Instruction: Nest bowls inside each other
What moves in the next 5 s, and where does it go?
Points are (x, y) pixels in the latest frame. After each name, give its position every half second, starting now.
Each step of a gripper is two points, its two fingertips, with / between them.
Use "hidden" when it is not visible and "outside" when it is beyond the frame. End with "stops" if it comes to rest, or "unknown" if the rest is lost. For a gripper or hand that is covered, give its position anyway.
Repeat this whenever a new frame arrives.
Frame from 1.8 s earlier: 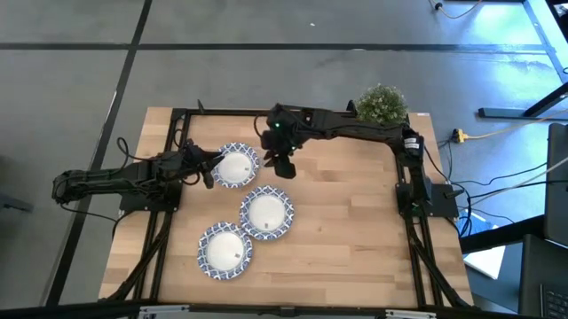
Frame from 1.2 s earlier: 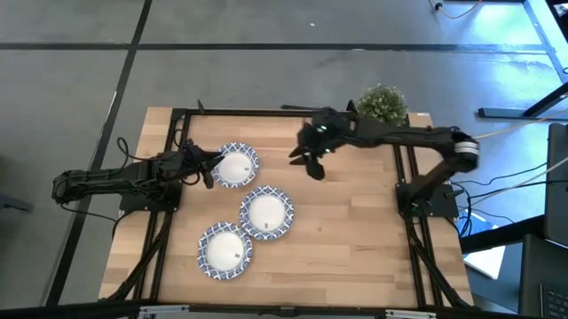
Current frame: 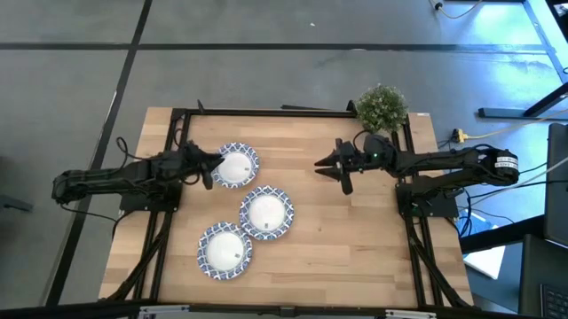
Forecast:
blue patterned paper bowl: (235, 165) (235, 165) (235, 165) (235, 165) (235, 165) (235, 165) (235, 165) (235, 166) (236, 166) (244, 162) (248, 158)
robot's left gripper: (222, 156)/(224, 159) (212, 146)/(216, 150) (217, 145)/(222, 149) (219, 141)/(224, 144) (217, 147)/(222, 151) (217, 150)/(222, 153) (216, 153)/(221, 156) (217, 153)/(220, 156) (220, 153)/(222, 154) (228, 148)/(230, 149) (232, 139)/(233, 141)

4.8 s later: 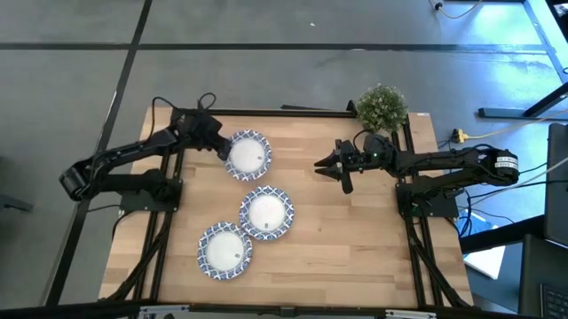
blue patterned paper bowl: (247, 155) (250, 162) (257, 183) (258, 165) (256, 159) (256, 159) (255, 159) (255, 159) (258, 161) stops
robot's left gripper: (230, 141)/(232, 142) (237, 147)/(237, 148) (244, 158)/(245, 160) (247, 172)/(247, 173) (235, 160)/(237, 162) (227, 151)/(232, 153) (234, 152)/(238, 154) (233, 149)/(237, 152) (240, 142)/(244, 144) (235, 142)/(239, 145) (238, 148)/(243, 151)

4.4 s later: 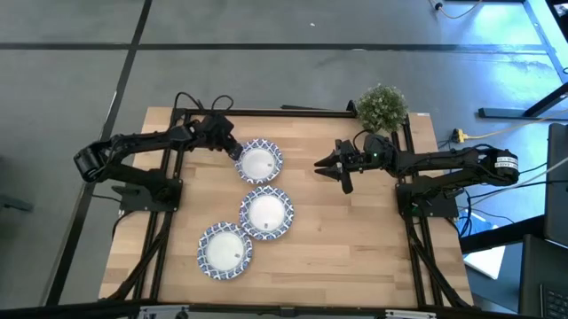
blue patterned paper bowl: (259, 161) (259, 161) (260, 161) (260, 161) (260, 161) (259, 161) (258, 161) (262, 152) (266, 166) (265, 195) (264, 205)
robot's left gripper: (236, 142)/(240, 145) (237, 148)/(241, 151) (240, 147)/(244, 151) (240, 148)/(244, 151) (240, 151)/(244, 154) (244, 151)/(248, 153) (246, 151)/(246, 151) (250, 140)/(250, 140) (257, 145)/(257, 145) (261, 178)/(261, 178) (262, 186)/(262, 186)

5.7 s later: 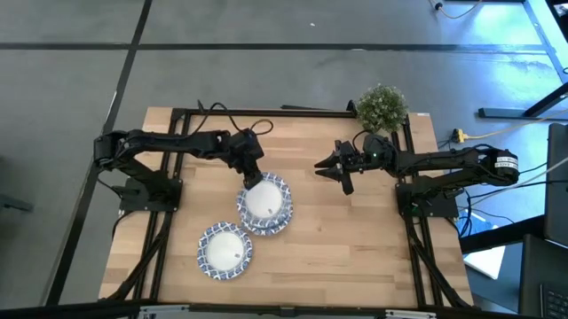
blue patterned paper bowl: (264, 198) (266, 205) (268, 212) stops
robot's left gripper: (261, 173)/(263, 177) (265, 181)/(266, 184) (266, 178)/(268, 182) (261, 165)/(262, 169) (244, 169)/(245, 173) (232, 190)/(233, 194) (219, 208)/(220, 211) (213, 214)/(214, 218) (216, 217)/(216, 221) (219, 222)/(220, 226) (223, 227)/(223, 231)

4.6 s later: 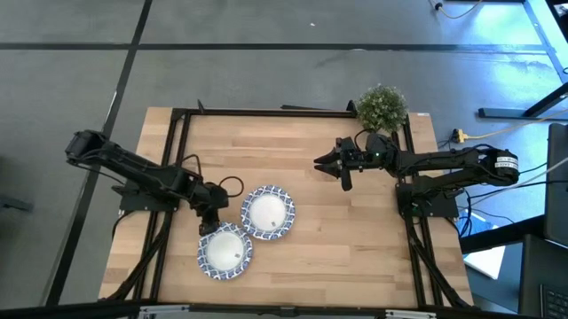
blue patterned paper bowl: (225, 251) (224, 253) (224, 256) (225, 256) (225, 253) (236, 240) (255, 222) (269, 208) stops
robot's left gripper: (220, 222)/(220, 227) (223, 227)/(223, 232) (221, 231)/(221, 235) (220, 233)/(220, 233) (222, 229)/(222, 229) (220, 223)/(220, 223) (239, 203)/(239, 203) (252, 194)/(252, 194) (252, 197)/(252, 197) (251, 195)/(253, 196) (254, 188)/(255, 190)

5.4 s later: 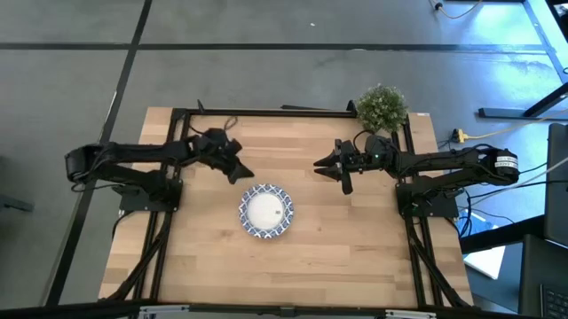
robot's left gripper: (253, 174)/(255, 176) (242, 141)/(242, 144) (231, 138)/(232, 142) (220, 134)/(222, 138) (215, 139)/(218, 143) stops
robot's right gripper: (314, 171)/(314, 165) (319, 165)/(318, 159) (332, 161)/(332, 154) (348, 159)/(348, 153) stops

